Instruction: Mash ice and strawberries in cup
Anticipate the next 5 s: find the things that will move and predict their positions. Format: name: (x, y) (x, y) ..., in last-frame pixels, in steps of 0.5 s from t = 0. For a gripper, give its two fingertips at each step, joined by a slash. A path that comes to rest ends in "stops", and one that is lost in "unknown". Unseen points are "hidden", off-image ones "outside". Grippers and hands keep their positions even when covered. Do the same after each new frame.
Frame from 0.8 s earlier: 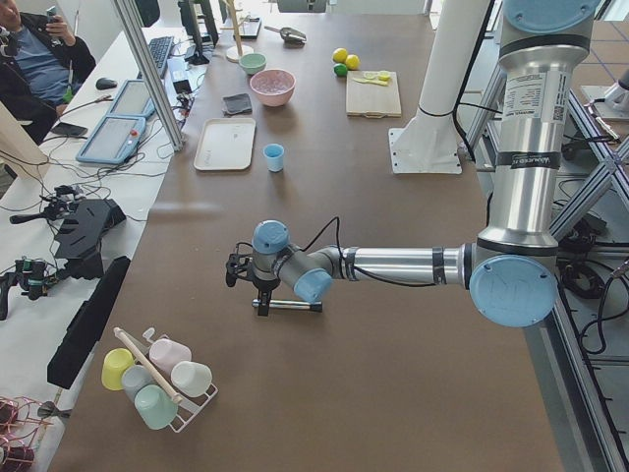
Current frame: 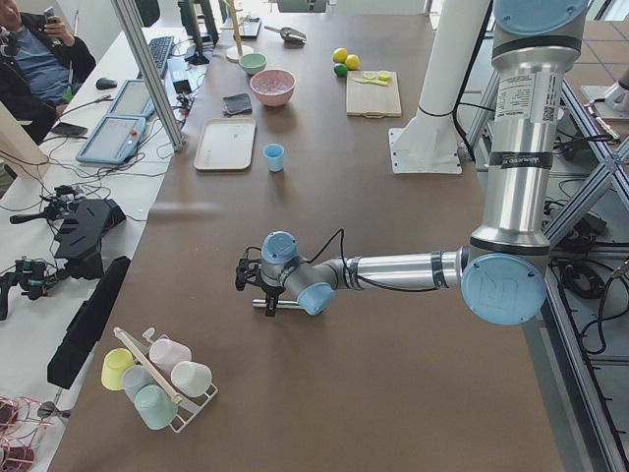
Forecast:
steel muddler with black tip: (287, 305) (287, 299) (287, 293) (248, 244) (233, 187) (218, 129) (240, 117) (252, 116) (256, 122) stops
robot's left gripper: (270, 313)/(273, 289) (273, 311)/(275, 299) (272, 297)/(273, 290) (224, 242)/(227, 235) (191, 175)/(194, 168) (204, 126)/(208, 120) (229, 108)/(232, 103) (258, 118)/(260, 114) (256, 122)/(258, 118) (250, 125)/(251, 121) (251, 130)/(253, 126)
robot's right gripper: (310, 13)/(307, 6) (310, 12)/(307, 6) (309, 11)/(307, 5) (309, 10)/(307, 3) (309, 9)/(307, 2) (314, 8)/(311, 1) (321, 8)/(319, 1) (327, 9)/(326, 2) stops

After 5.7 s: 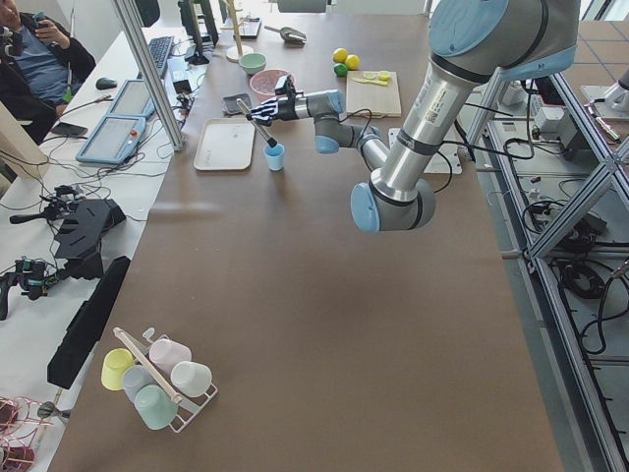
steel muddler with black tip: (257, 123) (255, 132) (244, 131) (249, 157) (270, 212) (291, 268) (292, 272) stops
robot's left gripper: (247, 119)/(249, 115) (250, 128)/(252, 123) (233, 114)/(235, 109) (238, 192)/(240, 186) (270, 254)/(272, 247) (278, 275)/(280, 266) (263, 267)/(268, 245) (230, 241)/(235, 214) (227, 277)/(239, 247) (229, 298)/(243, 266) (230, 314)/(241, 281)

